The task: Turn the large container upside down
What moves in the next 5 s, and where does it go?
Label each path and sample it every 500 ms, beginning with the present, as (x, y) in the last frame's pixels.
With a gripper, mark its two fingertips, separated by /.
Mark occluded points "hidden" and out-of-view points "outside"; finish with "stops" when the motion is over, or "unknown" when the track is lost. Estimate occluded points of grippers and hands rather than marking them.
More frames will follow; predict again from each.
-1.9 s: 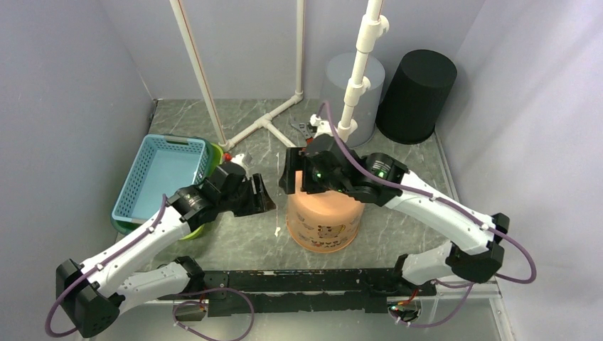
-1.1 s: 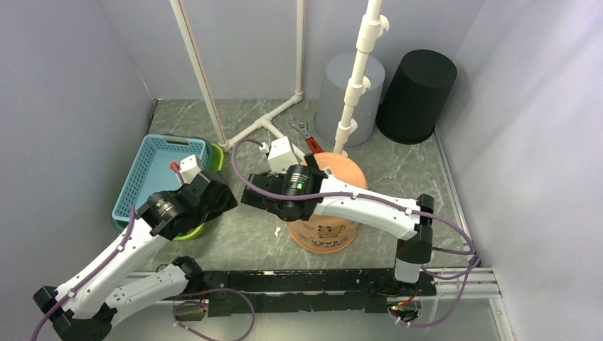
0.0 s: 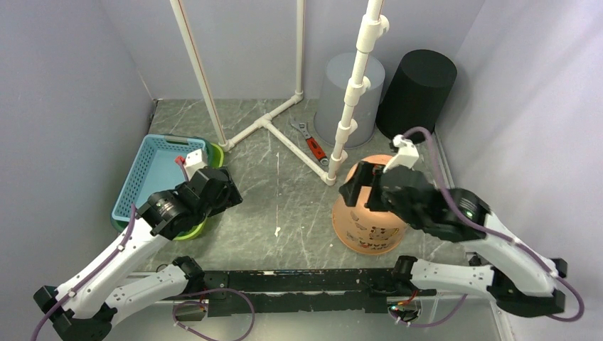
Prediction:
orange plastic bucket: (373, 204) (382, 205) (389, 193) (402, 175) (414, 159) (423, 154) stops
light blue perforated basket: (162, 181) (162, 181) (162, 181) (162, 181) (162, 181) (162, 182) (163, 184) (164, 185) (164, 185) (189, 203) (219, 204)
translucent teal tub: (165, 187) (165, 187) (165, 187) (165, 187) (165, 187) (165, 187) (165, 188) (166, 188) (167, 188) (192, 207) (221, 212)
lime green tub: (175, 191) (175, 191) (175, 191) (175, 191) (175, 191) (175, 191) (175, 191) (175, 191) (175, 191) (198, 208) (214, 211)
robot's left gripper: (211, 204)/(238, 193) (215, 204)/(242, 193) (218, 204)/(244, 194) (222, 204)/(248, 195) (214, 188)/(243, 185) (196, 172)/(226, 167) (180, 174)/(208, 164) (182, 183)/(198, 174) (195, 182)/(198, 180) (220, 192)/(221, 191) (253, 200)/(254, 200)
robot's right gripper: (341, 188)/(372, 190) (314, 237)/(342, 230) (368, 203)/(398, 217) (381, 179)/(409, 195) (393, 165)/(419, 181) (405, 160)/(429, 178) (397, 161)/(420, 179) (374, 184)/(393, 199) (367, 190)/(385, 205) (366, 188)/(382, 204) (364, 187)/(379, 203)

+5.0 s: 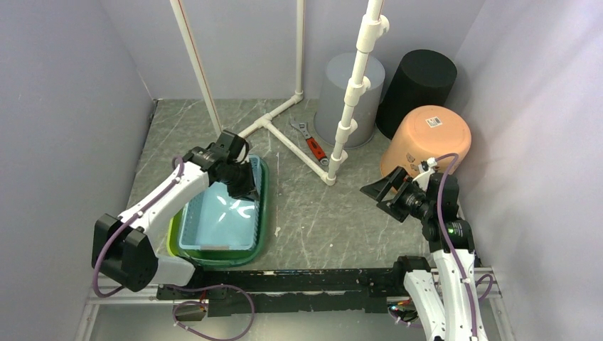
light blue perforated basket: (221, 204) (235, 199) (237, 199) (234, 200) (232, 202) (227, 201) (216, 197) (209, 198) (219, 205) (254, 208) (276, 210)
translucent teal tub: (223, 212) (227, 213) (229, 214) (229, 213) (228, 213) (226, 212) (221, 211) (216, 210) (222, 210) (256, 214) (277, 216)
lime green tub: (215, 211) (220, 212) (222, 213) (223, 213) (224, 213) (224, 213) (224, 212) (223, 212) (226, 211) (251, 212) (267, 213)
robot's left gripper: (258, 200)/(259, 199) (266, 183)/(267, 183) (268, 191)/(269, 190) (274, 191)/(275, 191) (251, 190)/(252, 190) (256, 190)/(257, 190) (255, 190)/(256, 190) (238, 192)/(239, 192) (261, 210)/(262, 210) (301, 214)/(302, 214) (297, 200)/(313, 203)

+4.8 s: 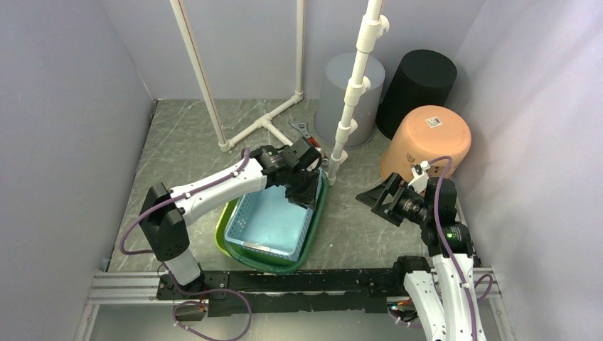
light blue perforated basket: (276, 210) (276, 210) (275, 209) (268, 208) (264, 196) (260, 185) (254, 178) (248, 169) (219, 155) (184, 145) (179, 140)
robot's left gripper: (308, 208)/(315, 209) (265, 191)/(286, 191) (211, 202)/(236, 193) (213, 218)/(237, 209) (213, 227)/(233, 215) (228, 229)/(242, 217) (235, 210)/(242, 203) (235, 191)/(237, 189) (210, 167)/(213, 166) (171, 167)/(176, 167) (178, 159)/(182, 160)
robot's right gripper: (358, 196)/(373, 208) (336, 212)/(355, 219) (296, 200)/(318, 205) (305, 201)/(306, 201) (302, 196)/(302, 196) (298, 185)/(299, 185) (292, 184)/(293, 185) (286, 187)/(286, 187) (279, 184)/(293, 196) (287, 180)/(303, 193) (295, 180)/(311, 193)

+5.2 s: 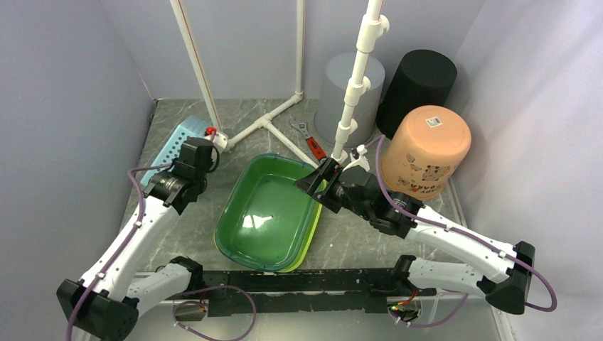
light blue perforated basket: (179, 154) (175, 158) (186, 169) (187, 171) (186, 171) (185, 171) (180, 149) (179, 134) stops
robot's left gripper: (183, 165)/(187, 166) (180, 171)/(183, 174) (182, 182)/(194, 191) (154, 164)/(189, 165) (172, 200)/(193, 179) (177, 202)/(189, 177) (163, 173)/(175, 154) (163, 157)/(175, 140) (157, 166)/(172, 147) (180, 184)/(194, 164) (195, 194)/(212, 177)
robot's right gripper: (296, 182)/(313, 194) (301, 182)/(318, 193) (300, 186)/(317, 196) (300, 187)/(318, 197) (306, 187)/(323, 197) (292, 198)/(313, 206) (287, 201)/(308, 207) (280, 203)/(302, 208) (291, 204)/(315, 210) (293, 208)/(312, 214) (301, 210)/(307, 212)

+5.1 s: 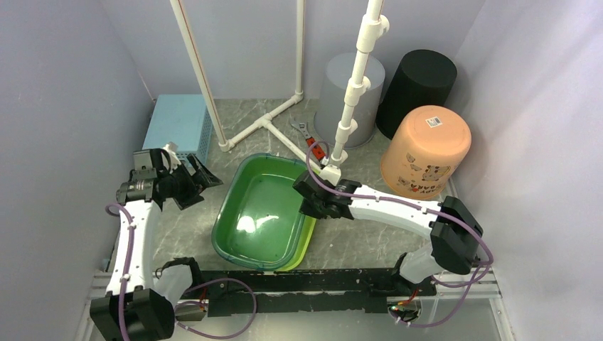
translucent teal tub: (262, 212) (262, 213) (265, 215) (264, 213) (265, 209) (268, 201) (268, 201) (269, 200) (257, 192) (239, 179) (220, 169)
robot's left gripper: (203, 198)/(221, 182) (208, 204)/(227, 189) (217, 205)/(233, 192) (226, 209)/(242, 198) (222, 202)/(239, 191) (233, 184)/(238, 182) (233, 186)/(238, 184) (235, 186)/(236, 186) (224, 173)/(225, 172) (210, 168)/(211, 168) (191, 158)/(192, 158)
robot's right gripper: (302, 209)/(306, 210) (303, 206)/(306, 207) (303, 206)/(306, 208) (292, 211)/(302, 215) (301, 212)/(304, 213) (305, 203)/(308, 205) (303, 204)/(306, 206) (303, 205)/(307, 207) (288, 200)/(304, 205) stops

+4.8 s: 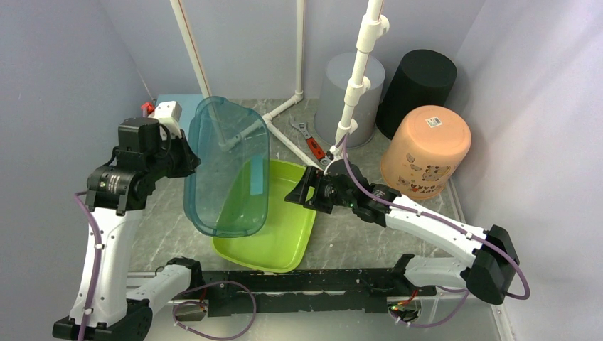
translucent teal tub: (227, 168) (204, 170) (160, 168) (134, 185) (138, 193) (148, 196) (159, 199) (164, 201) (166, 202) (169, 208) (171, 213)
robot's left gripper: (198, 160)/(198, 160) (178, 164)/(179, 164) (143, 162)/(144, 162) (133, 169)/(134, 169) (143, 177)/(144, 178) (168, 185)/(169, 186) (177, 188)/(179, 189) (188, 192)/(195, 197) (193, 195)/(200, 199) (198, 200)/(205, 206) (200, 199)/(208, 205)

